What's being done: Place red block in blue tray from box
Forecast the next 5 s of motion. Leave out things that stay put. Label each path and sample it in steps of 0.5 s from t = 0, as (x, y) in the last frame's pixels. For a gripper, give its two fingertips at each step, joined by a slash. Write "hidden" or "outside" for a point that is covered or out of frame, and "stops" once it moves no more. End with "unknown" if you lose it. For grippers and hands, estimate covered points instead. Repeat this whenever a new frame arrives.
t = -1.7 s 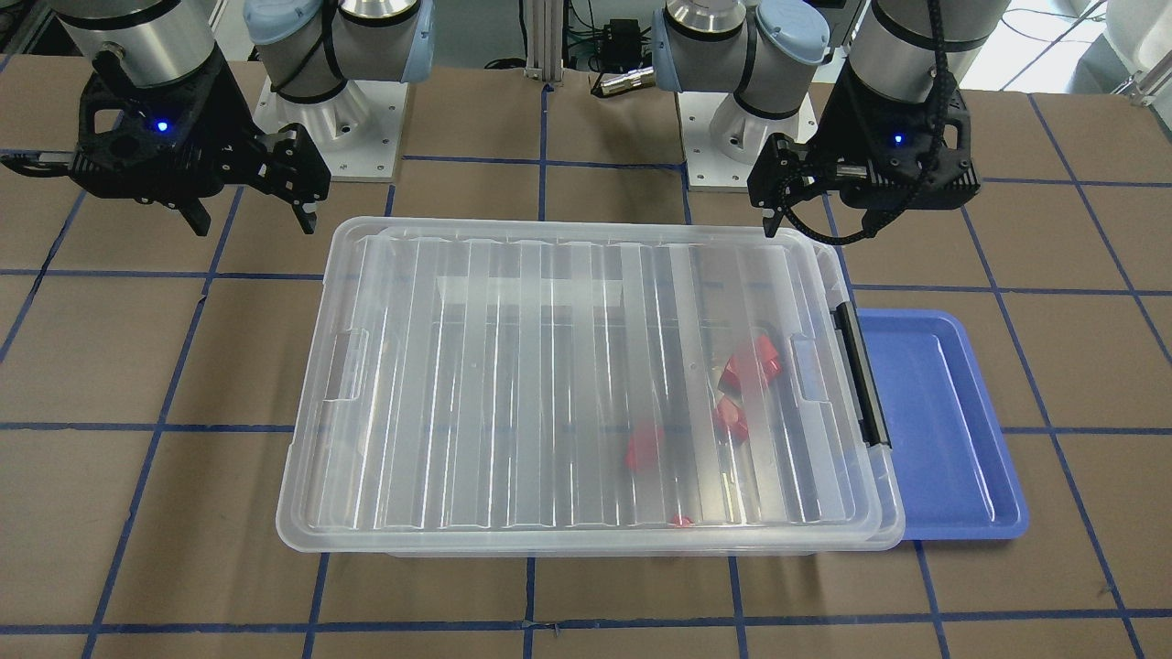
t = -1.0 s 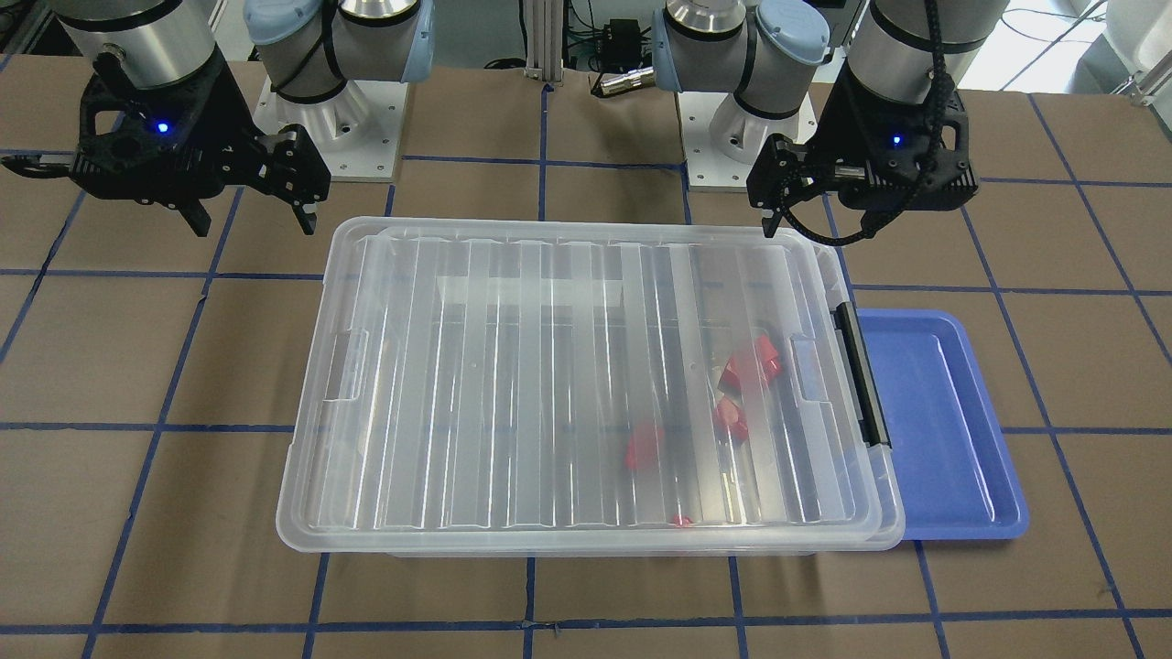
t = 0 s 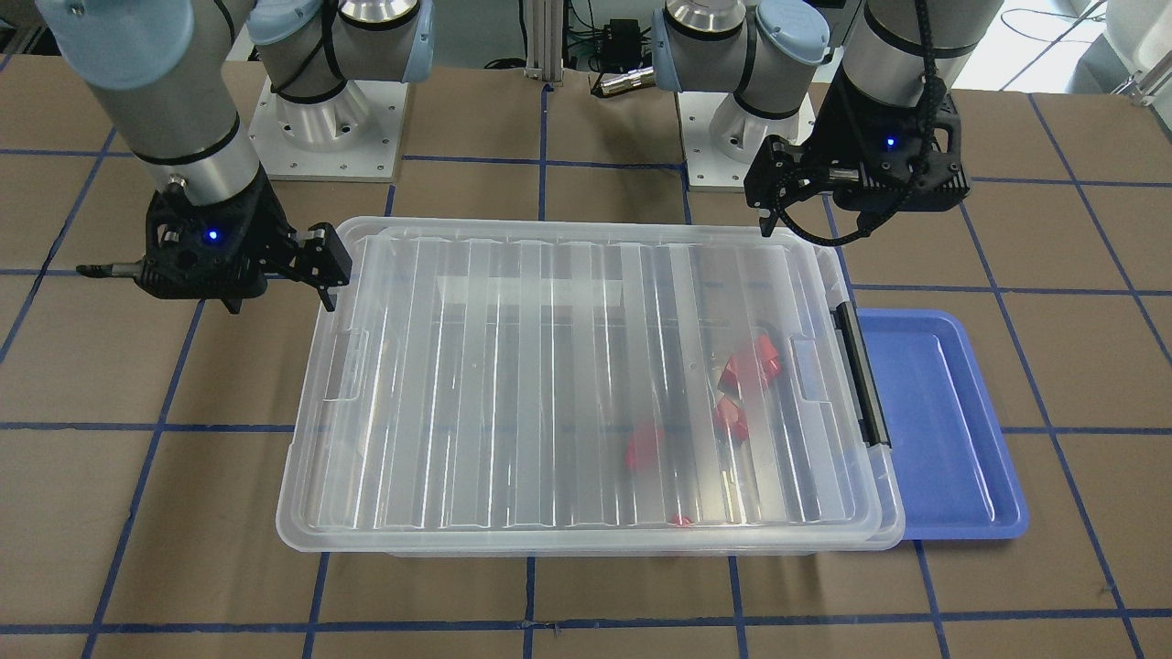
clear plastic box lid: (586, 379) (586, 379) (586, 379) (554, 378) (516, 376) (472, 373) (434, 371) (417, 370) stops
robot's left gripper: (856, 233)/(767, 232) (856, 233)/(767, 232) (856, 230)/(766, 230) (855, 233)/(766, 233) (853, 256)/(765, 256) (823, 277)/(740, 275) (807, 312)/(731, 318) (812, 343)/(741, 356) (787, 373)/(724, 391) (768, 391)/(711, 413) (756, 397)/(702, 419)
robot's right gripper: (328, 304)/(241, 306) (336, 356)/(253, 358) (334, 362)/(251, 364) (311, 360)/(224, 363) (259, 355)/(166, 355) (213, 350)/(114, 349) (175, 347)/(75, 342) (151, 344)/(50, 335) (165, 335)/(60, 329) (252, 257)/(149, 262) (312, 242)/(214, 241)

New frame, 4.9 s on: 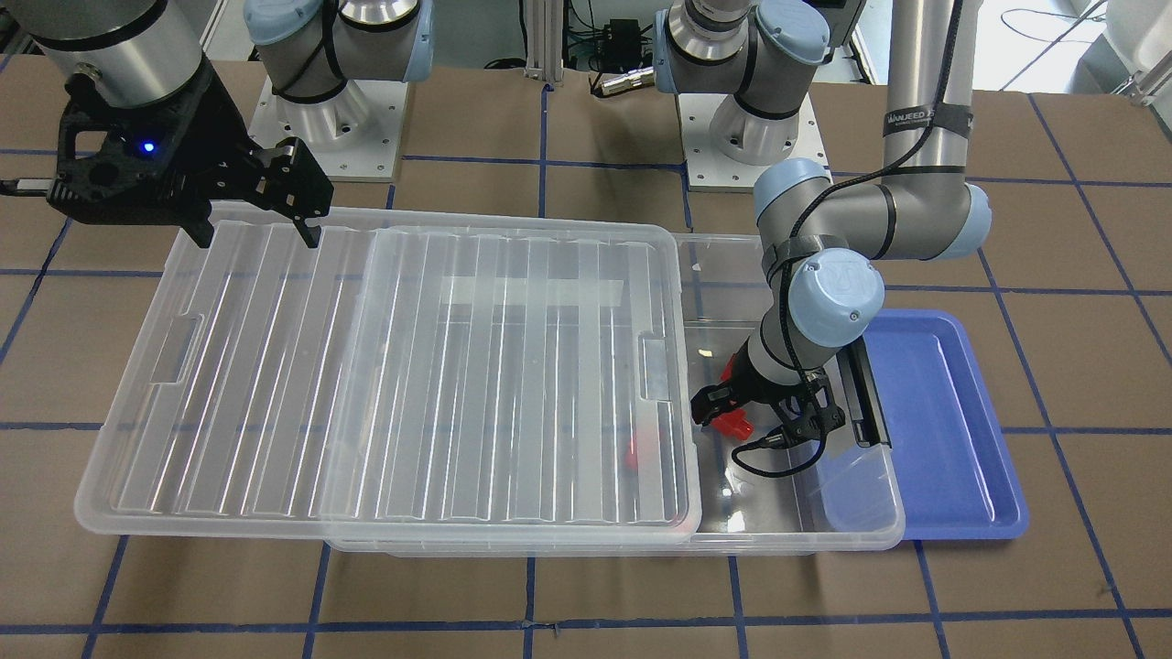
clear plastic box lid: (408, 370) (408, 370) (408, 370) (408, 370) (408, 370) (408, 370) (412, 370) (419, 371) (434, 372) (490, 377) (543, 379)
red block: (731, 419) (736, 429) (747, 432) (778, 416) (844, 391) (905, 405) (929, 417) (917, 427) (906, 436) stops
robot's left gripper: (757, 397)/(703, 418) (741, 405)/(705, 420) (742, 424)/(721, 432) (774, 401)/(749, 408) (857, 377)/(827, 375) (927, 389)/(900, 382) (927, 414)/(903, 408) (918, 427)/(895, 424) (957, 425)/(904, 421) (988, 392)/(916, 385) (920, 323)/(838, 324)
robot's right gripper: (310, 240)/(212, 240) (311, 257)/(211, 256) (312, 259)/(212, 258) (310, 262)/(212, 261) (181, 276)/(79, 276) (90, 299)/outside (119, 319)/(31, 324) (136, 320)/(52, 325) (169, 326)/(86, 329) (222, 332)/(140, 336) (284, 338)/(201, 342)

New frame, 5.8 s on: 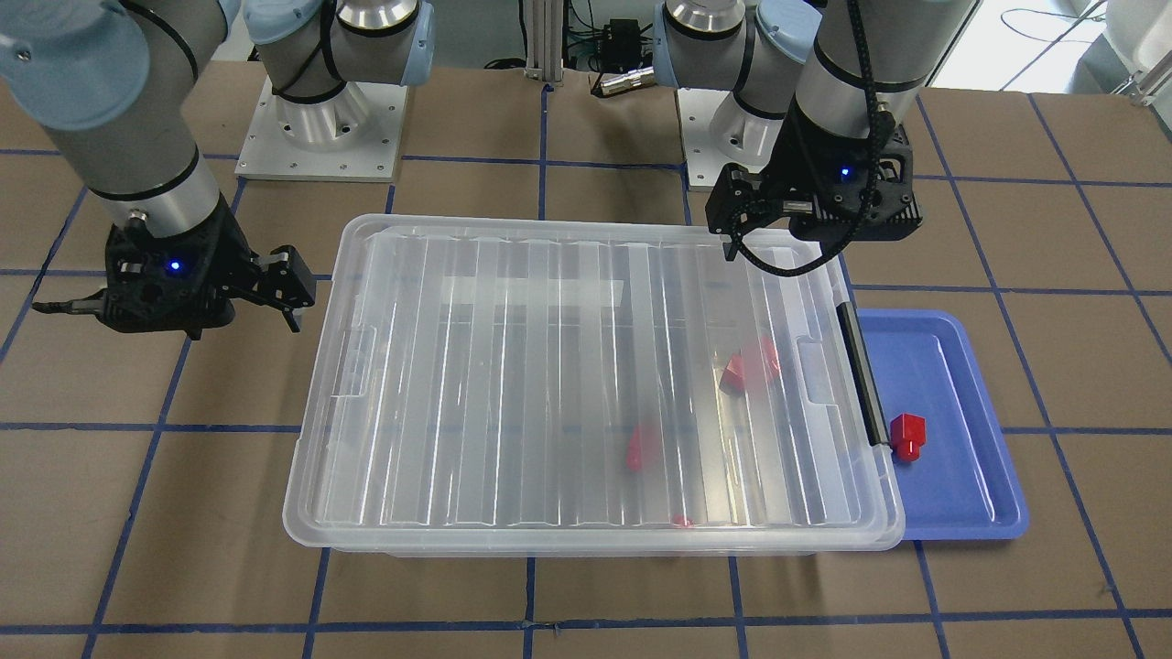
robot's left gripper: (821, 254)/(733, 256) (848, 248)/(760, 252) (856, 241)/(768, 246) (853, 241)/(766, 245) (834, 240)/(745, 241) stops
robot's right gripper: (296, 325)/(205, 331) (304, 258)/(204, 258) (316, 247)/(216, 244) (320, 251)/(221, 248) (317, 255)/(218, 252) (316, 261)/(216, 257) stops

